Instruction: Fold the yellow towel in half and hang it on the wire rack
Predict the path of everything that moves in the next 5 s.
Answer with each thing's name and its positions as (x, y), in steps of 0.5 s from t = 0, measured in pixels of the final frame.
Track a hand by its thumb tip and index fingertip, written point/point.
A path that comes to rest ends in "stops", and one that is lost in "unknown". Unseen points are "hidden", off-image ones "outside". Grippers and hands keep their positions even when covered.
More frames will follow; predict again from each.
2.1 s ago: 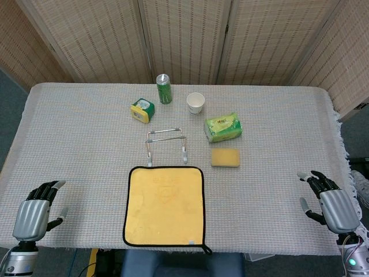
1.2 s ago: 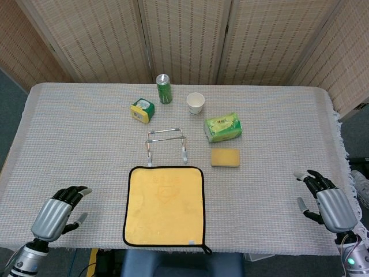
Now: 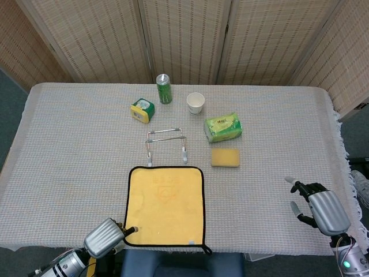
left robot hand: (125, 245)/(138, 229) (128, 245)/(141, 232) (131, 243)/(142, 231) (134, 240)/(143, 229) (135, 237)/(141, 226) (135, 235)/(140, 227) (135, 234)/(139, 226) stops
right robot hand: (292, 202)/(285, 178) (293, 203)/(286, 179) (295, 203)/(289, 179) (297, 203)/(290, 179) (298, 203)/(291, 179) (290, 206)/(282, 181) (255, 220)/(243, 197) (221, 244)/(208, 227) (204, 245)/(194, 236) (198, 243)/(192, 237) (195, 240)/(190, 234)

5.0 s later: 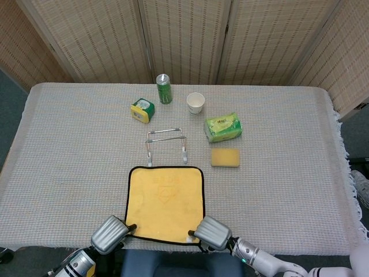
yellow towel with dark backing: (165, 204) (165, 203) (165, 197) (165, 192) (166, 189) (166, 186) (166, 185) stops
left robot hand: (132, 234)/(136, 227) (130, 231)/(134, 223) (130, 220)/(133, 211) (133, 205)/(135, 194) (137, 191)/(139, 179) (137, 183)/(141, 171) (131, 179)/(136, 159) (120, 180)/(124, 154) (113, 182)/(117, 156) (110, 183)/(113, 157) (107, 184)/(111, 157)
right robot hand: (195, 240)/(190, 234) (193, 237)/(188, 230) (194, 221)/(189, 211) (195, 204)/(191, 193) (198, 192)/(194, 181) (199, 185)/(196, 174) (199, 182)/(195, 171) (196, 176)/(191, 166) (195, 171)/(186, 155) (200, 170)/(188, 150) (202, 176)/(192, 161)

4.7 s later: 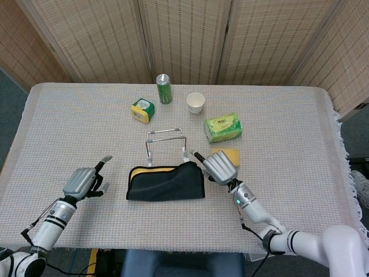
yellow towel with dark backing: (166, 183) (166, 183) (166, 183) (166, 183) (166, 181) (176, 172) (178, 158) (171, 145) (165, 137) (164, 136) (161, 135)
left robot hand: (108, 184)/(112, 156) (107, 185)/(110, 158) (105, 185)/(107, 159) (102, 186)/(105, 159) (102, 186)/(104, 159) (100, 185)/(103, 158) (97, 186)/(100, 158) (94, 188)/(96, 161) (91, 190)/(92, 164) (88, 192)/(89, 165) (86, 193)/(87, 167)
right robot hand: (204, 171)/(190, 151) (201, 179)/(194, 168) (198, 183)/(194, 178) (195, 182)/(190, 176) (193, 176)/(188, 171) (192, 157)/(186, 150) (188, 138)/(182, 130) (174, 125)/(168, 116) (159, 113)/(153, 104) (156, 110)/(151, 100) (155, 107)/(143, 87)

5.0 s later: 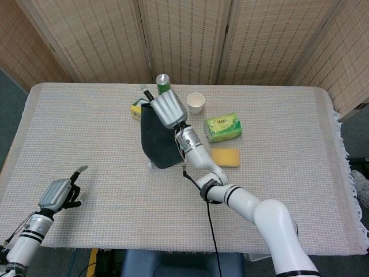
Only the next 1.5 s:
yellow towel with dark backing: (161, 135) (163, 143) (164, 149) (164, 149)
left robot hand: (86, 193)/(87, 167) (80, 188)/(80, 160) (72, 184)/(71, 156) (62, 187)/(56, 157)
right robot hand: (155, 107)/(143, 87) (185, 123)/(174, 99) (220, 141)/(210, 115) (264, 161)/(254, 139)

